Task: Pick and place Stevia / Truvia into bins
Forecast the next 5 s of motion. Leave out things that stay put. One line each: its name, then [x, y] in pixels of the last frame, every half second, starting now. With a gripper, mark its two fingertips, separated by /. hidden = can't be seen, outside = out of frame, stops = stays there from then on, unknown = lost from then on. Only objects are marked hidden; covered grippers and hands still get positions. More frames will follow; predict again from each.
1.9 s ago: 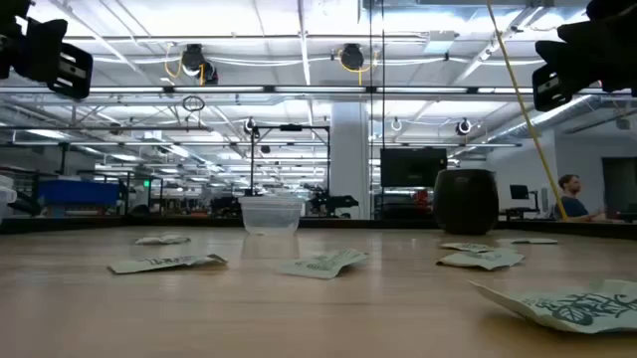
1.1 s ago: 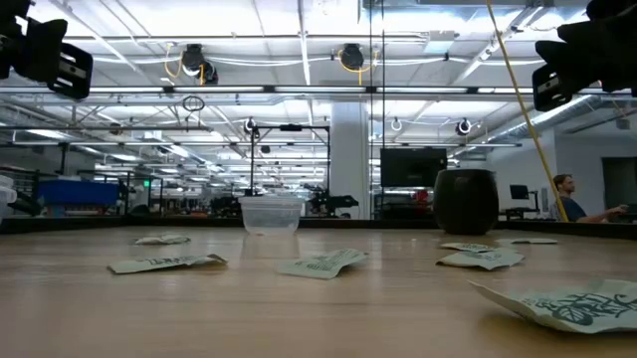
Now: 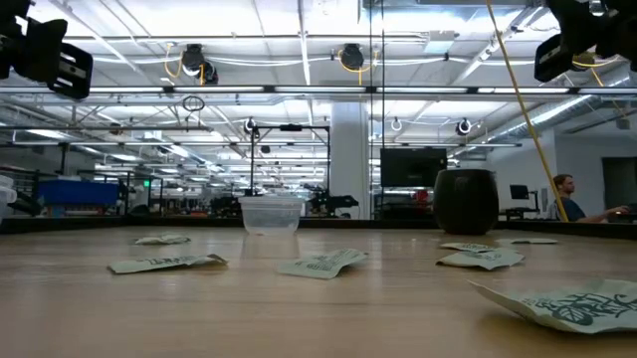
green sweetener packet: [492, 254] [492, 254] [492, 254] [492, 254] [492, 254] [492, 254] [492, 254] [466, 230] [400, 172] [316, 125] [300, 121]
green sweetener packet: [468, 247] [468, 247] [468, 247] [468, 247] [468, 247] [468, 247] [468, 247] [459, 247] [438, 247] stops
robot's right gripper: outside outside/[518, 3] [564, 67]/[543, 81] outside outside outside outside [635, 203]/[635, 203] [424, 139]/[424, 139] [342, 107]/[342, 107] [311, 112]/[311, 112]

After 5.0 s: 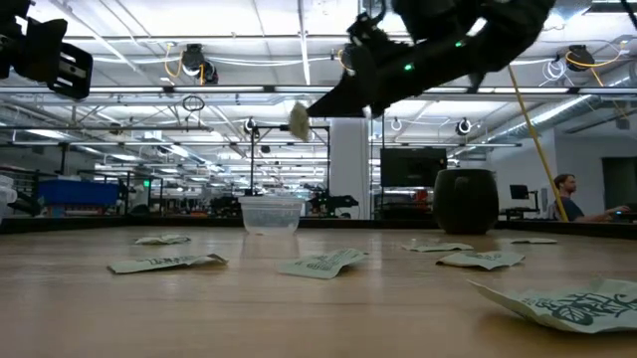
green sweetener packet: [300, 121] [282, 165] [272, 205] [271, 225] stops
green sweetener packet: [530, 241] [530, 241] [530, 241] [530, 241] [529, 241] [528, 241] [526, 241] [510, 227] [484, 205] [456, 170] [421, 99]
robot's right gripper: [311, 112]/[311, 112] [294, 156]/[294, 156] [291, 181]/[293, 182] [282, 147]/[286, 148] [383, 122]/[378, 125] [502, 200]/[495, 196] [519, 224]/[515, 218] [519, 229]/[518, 228] [487, 211]/[487, 211] [444, 142]/[444, 142] [413, 74]/[413, 74]

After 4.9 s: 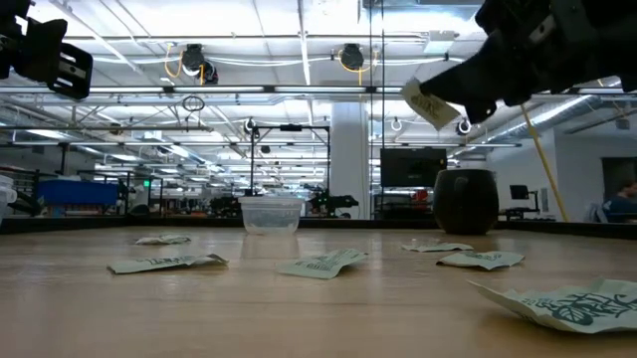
green sweetener packet: [430, 104] [385, 75] [337, 104] [303, 136] [278, 164] [280, 184] [277, 190] [272, 210] [268, 226] stops
robot's right gripper: [420, 81]/[420, 81] [382, 53]/[382, 53] [330, 97]/[330, 97] [296, 125]/[296, 125] [275, 156]/[275, 156] [280, 174]/[280, 174] [278, 171]/[279, 173] [268, 158]/[269, 163] [269, 89]/[264, 97] [394, 100]/[388, 106] [459, 170]/[451, 171]

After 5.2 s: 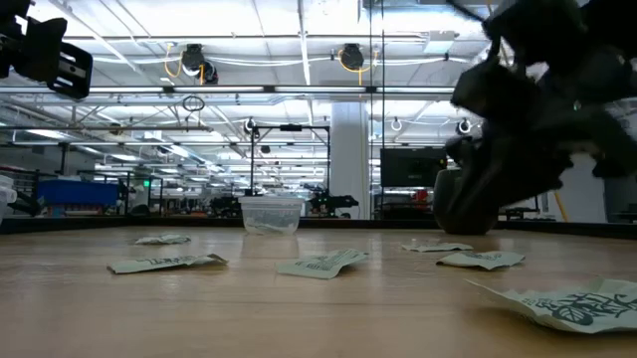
green sweetener packet: [438, 247] [440, 245] [433, 244] [419, 245] [415, 245] [398, 245] [396, 243] [331, 135] [289, 128] [274, 189] [272, 226]
robot's right gripper: [463, 205]/[454, 204] [470, 230]/[454, 225] [467, 236]/[458, 232] [438, 201]/[427, 200] [434, 212]/[422, 209] [428, 250]/[420, 246] [413, 236]/[412, 235] [337, 121]/[337, 121] [293, 117]/[293, 117] [277, 176]/[277, 176] [272, 176]/[278, 177]

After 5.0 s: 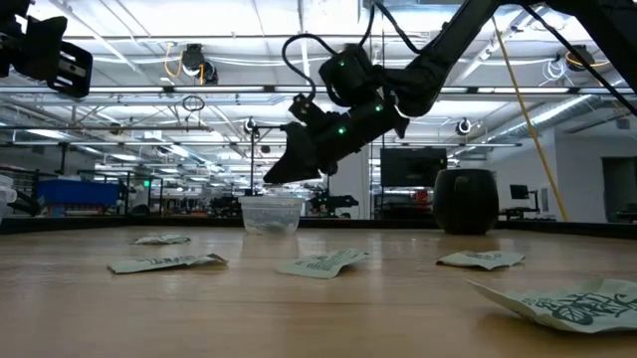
green sweetener packet: [162, 240] [162, 240] [162, 240] [162, 240] [162, 240] [162, 240] [162, 240] [163, 240] [165, 240] [166, 240] [177, 240]
robot's left gripper: [61, 22]/outside [61, 22]/outside [63, 19]/outside outside [123, 55]/[104, 31] [163, 82]/[156, 61] [180, 144]/[175, 136] [164, 210]/[154, 212] [168, 217]/[157, 220] [167, 247]/[158, 251] [184, 240]/[180, 242]
robot's right gripper: [272, 176]/[278, 177] [315, 68]/[312, 82] outside [553, 4]/[528, 24] [532, 40]/[516, 54] [520, 60]/[508, 72] stops

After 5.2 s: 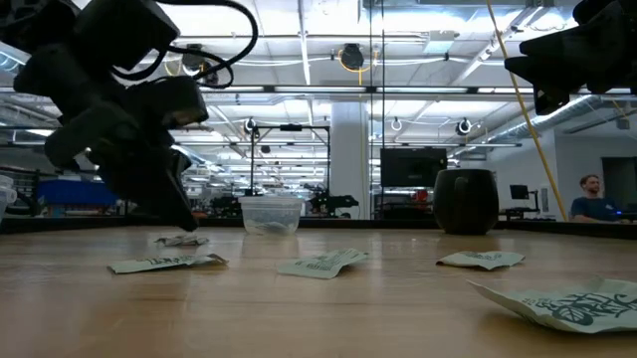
green sweetener packet: [181, 241] [181, 241] [183, 240] [191, 240] [197, 240] hidden hidden hidden hidden hidden hidden
robot's left gripper: [197, 227]/[197, 227] [199, 220]/[197, 220] [196, 228]/[188, 230] [202, 249]/[197, 253] [204, 238]/[202, 238] [78, 58]/[73, 52] outside outside [79, 76]/[63, 55] [214, 73]/[203, 57] [236, 192]/[210, 172]

